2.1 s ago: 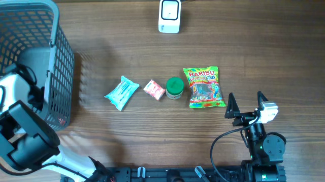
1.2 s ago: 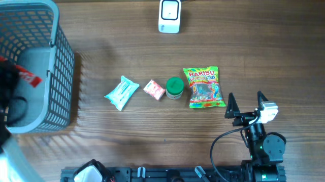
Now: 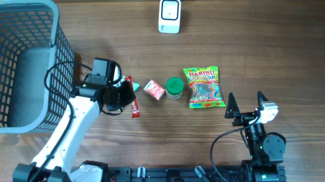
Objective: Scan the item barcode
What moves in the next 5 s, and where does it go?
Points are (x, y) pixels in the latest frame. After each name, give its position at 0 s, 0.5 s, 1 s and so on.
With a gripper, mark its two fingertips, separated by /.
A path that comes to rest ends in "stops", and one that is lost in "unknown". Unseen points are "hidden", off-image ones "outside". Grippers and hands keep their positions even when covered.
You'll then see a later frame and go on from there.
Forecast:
red stick sachet: (133, 97) (141, 102) (140, 104) stops
robot's left gripper: (134, 97)/(134, 97) (141, 102)/(141, 102) (124, 107)/(146, 100) (92, 17)/(125, 6) outside outside outside outside outside outside outside
robot's right gripper: (231, 94)/(257, 92) (231, 94)/(257, 92) (231, 94)/(257, 92) (231, 94)/(257, 92) (231, 94)/(257, 92) (222, 98)/(230, 95) (218, 87)/(233, 92) (182, 73)/(207, 77) (170, 78)/(194, 87) (167, 76)/(189, 90) (165, 83)/(185, 96)

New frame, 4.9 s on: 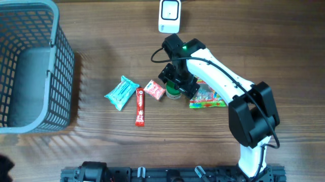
small jar with green lid: (174, 88) (174, 88) (174, 88) (174, 88) (176, 93) (179, 99) (183, 100) (186, 100) (184, 86) (184, 47) (184, 12)
robot's left gripper: outside outside outside outside outside outside/(26, 109) (55, 93)/(86, 85) (69, 105)/(97, 98) (77, 113)/(102, 105) (79, 122)/(105, 114) (79, 122)/(105, 114)
robot's right gripper: (166, 83)/(186, 97) (164, 87)/(183, 100) (165, 88)/(179, 98) (165, 87)/(178, 96) (167, 95)/(181, 103) (169, 101)/(183, 108) (171, 100)/(186, 107) (175, 101)/(190, 108) (172, 86)/(187, 91) (172, 51)/(187, 52) outside/(195, 0)

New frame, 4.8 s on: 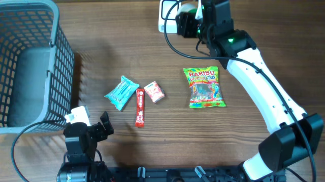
small jar with green lid: (188, 13) (178, 10) (168, 8) hidden hidden hidden (313, 79) (316, 80) (314, 77) stops
green Haribo candy bag: (204, 87) (204, 87) (204, 87) (204, 87) (204, 87) (204, 87) (204, 87) (204, 87) (204, 87) (206, 88) (187, 88)
robot's right gripper: (178, 17)/(195, 18) outside (159, 4)/(175, 2) (161, 7)/(177, 4) outside/(266, 3) outside (317, 57)/outside (284, 22)/(303, 43) (187, 86)/(212, 81) (197, 92)/(208, 88) (180, 91)/(181, 91)

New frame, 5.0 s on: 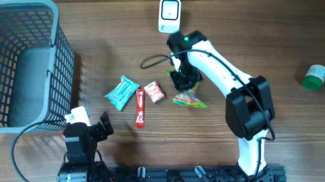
green Haribo candy bag: (187, 88) (179, 85) (171, 82) (167, 70) (176, 21) (178, 2) (210, 14) (264, 33) (296, 52) (296, 57) (296, 57)
robot's right gripper: (180, 91)/(181, 91) (150, 81)/(150, 81) (142, 67)/(142, 68) (167, 75)/(168, 74) (175, 4)/(176, 4) (168, 3)/(168, 2) outside (247, 3)/(248, 3) (290, 49)/(301, 54) (233, 26)/(259, 38) (170, 66)/(191, 81)

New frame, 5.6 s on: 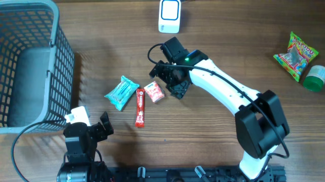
small pink packet: (154, 92) (154, 92) (154, 92) (154, 92) (154, 93) (161, 98) (168, 103) (173, 103) (166, 101) (156, 128) (156, 128)
robot's right gripper: (153, 78)/(171, 93) (148, 86)/(162, 105) (147, 74)/(162, 92) (153, 79)/(169, 95) (150, 85)/(166, 101) (159, 94)/(167, 100) (168, 98)/(178, 101) (169, 101)/(179, 104) (164, 80)/(172, 83) (169, 81)/(198, 83) (151, 127)/(175, 118)

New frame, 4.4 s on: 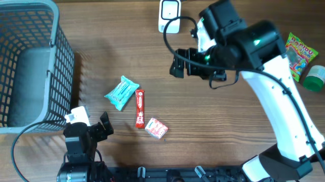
small pink packet: (156, 128) (156, 128) (156, 128) (156, 128) hidden hidden (177, 98) (177, 98) (178, 98) (180, 98) (176, 97)
robot's right gripper: (171, 72)/(200, 75) (153, 124)/(178, 118) (156, 128)/(173, 118) (157, 133)/(162, 130) (147, 143)/(147, 143) (159, 124)/(159, 124) (155, 97)/(172, 92) (170, 89)/(184, 71) (164, 102)/(173, 82) (173, 100)/(177, 91) (172, 90)/(173, 89)

